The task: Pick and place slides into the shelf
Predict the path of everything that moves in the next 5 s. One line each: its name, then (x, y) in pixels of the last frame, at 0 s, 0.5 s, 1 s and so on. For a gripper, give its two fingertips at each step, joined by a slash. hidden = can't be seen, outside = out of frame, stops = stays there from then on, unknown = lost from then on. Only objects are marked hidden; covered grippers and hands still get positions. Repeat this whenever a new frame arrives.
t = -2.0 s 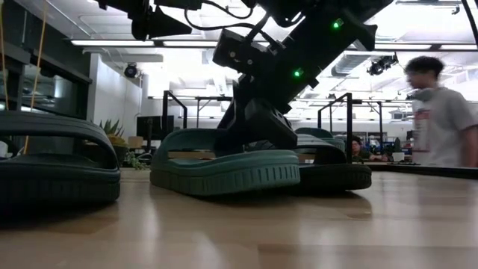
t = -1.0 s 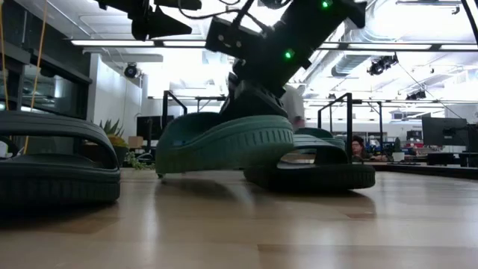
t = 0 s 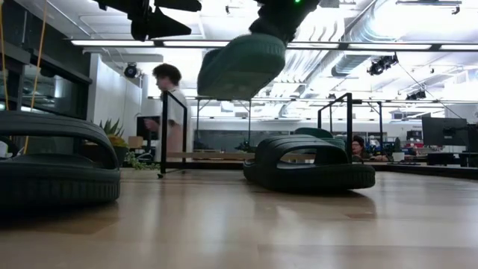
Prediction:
green slide sandal: (241, 68) (258, 80) (274, 93) (274, 110) (274, 125) (279, 137) (283, 141) (284, 141) (286, 139) (288, 135) (288, 134)
robot's right gripper: (243, 64)/(243, 64) (272, 65)/(272, 65) (278, 87)/(278, 87) (273, 104)/(273, 104) (277, 113)/(277, 113) (281, 127)/(281, 127) (285, 129)/(285, 129) (287, 136)/(291, 131) (286, 126)/(292, 117) (284, 118)/(291, 111) (286, 121)/(293, 115)

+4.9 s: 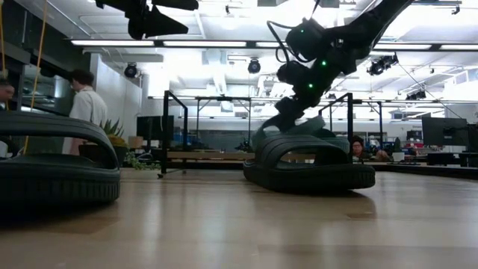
green slide sandal: (288, 134) (287, 134) (286, 134) (281, 137) (280, 139) (283, 140) (285, 140) (288, 138) stops
robot's right gripper: (284, 120)/(292, 114) (287, 121)/(289, 120) (288, 123)/(288, 123) (283, 137)/(283, 137) (279, 132)/(281, 131) (287, 132)/(290, 130) (293, 132)/(296, 130) (299, 124)/(301, 122) (296, 131)/(302, 127) (295, 133)/(305, 123) (292, 120)/(303, 109)

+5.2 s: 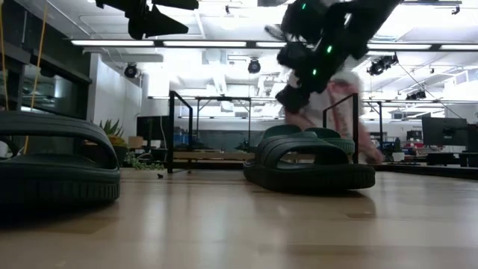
robot's right gripper: (287, 106)/(298, 96) (275, 88)/(283, 84) (275, 78)/(278, 80) (306, 106)/(313, 97) (304, 122)/(310, 113) (301, 127)/(306, 118) (300, 133)/(304, 126) (296, 133)/(298, 130) (299, 133)/(303, 126) (297, 155)/(301, 146) (292, 147)/(295, 138)

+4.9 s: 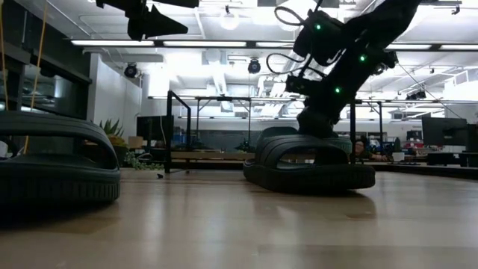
black slide sandal: (308, 165) (308, 165) (308, 165) (308, 165) (308, 165) (308, 164) (307, 165) (305, 166) (303, 165) (293, 151) (281, 129)
robot's right gripper: (291, 149)/(296, 141) (285, 131)/(289, 122) (279, 108)/(277, 103) (301, 85)/(293, 81) (322, 137)/(311, 117) (318, 145)/(309, 122) (324, 165)/(313, 139) (312, 163)/(308, 139) (310, 156)/(309, 149) (296, 130)/(296, 130) (289, 113)/(289, 113)

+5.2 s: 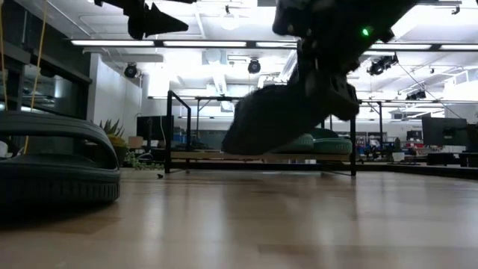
black slide sandal: (277, 120) (274, 92) (267, 81) (260, 75) (258, 75) (258, 75) (257, 71) (256, 66) (255, 64) (250, 67) (236, 75)
robot's left gripper: (188, 26)/(201, 7) (191, 13)/outside (212, 13)/(211, 29) (252, 11)/(252, 33) (269, 21)/(270, 51) (267, 34)/(266, 45) (265, 48)/(265, 57) (264, 46)/(264, 61) (261, 53)/(261, 56) (260, 52)/(259, 57) (247, 61)/(247, 66)
robot's right gripper: (284, 97)/(284, 97) (283, 65)/(283, 65) (278, 77)/(278, 77) (268, 57)/(268, 57) (268, 57)/(268, 57) (267, 58)/(267, 58) (266, 47)/(266, 47) (266, 47)/(266, 47) (265, 47)/(265, 47) (265, 47)/(265, 47) (266, 51)/(267, 47)

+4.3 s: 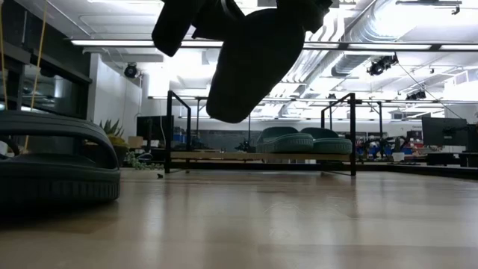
black slide sandal: (255, 64) (242, 72) (228, 80) (226, 79) (233, 72) (237, 64) (229, 57) (221, 79) (215, 97) (213, 98) (214, 114)
robot's left gripper: (260, 53)/(260, 56) (256, 57)/(256, 60) (241, 65)/(241, 69) (236, 76)/(235, 80) (245, 82)/(244, 86) (241, 46)/(240, 49) (223, 34)/(223, 36) (216, 53)/(216, 55) (209, 70)/(208, 72) (205, 73)/(205, 75) (207, 90)/(206, 92)
robot's right gripper: (265, 47)/(265, 47) (266, 51)/(266, 49) (269, 46)/(271, 40) (288, 31)/(291, 27) (296, 22)/(298, 19) (297, 23)/(299, 20) (297, 24)/(299, 21) (296, 25)/(298, 22) (296, 25)/(298, 23) (292, 35)/(294, 32) (286, 48)/(288, 45)

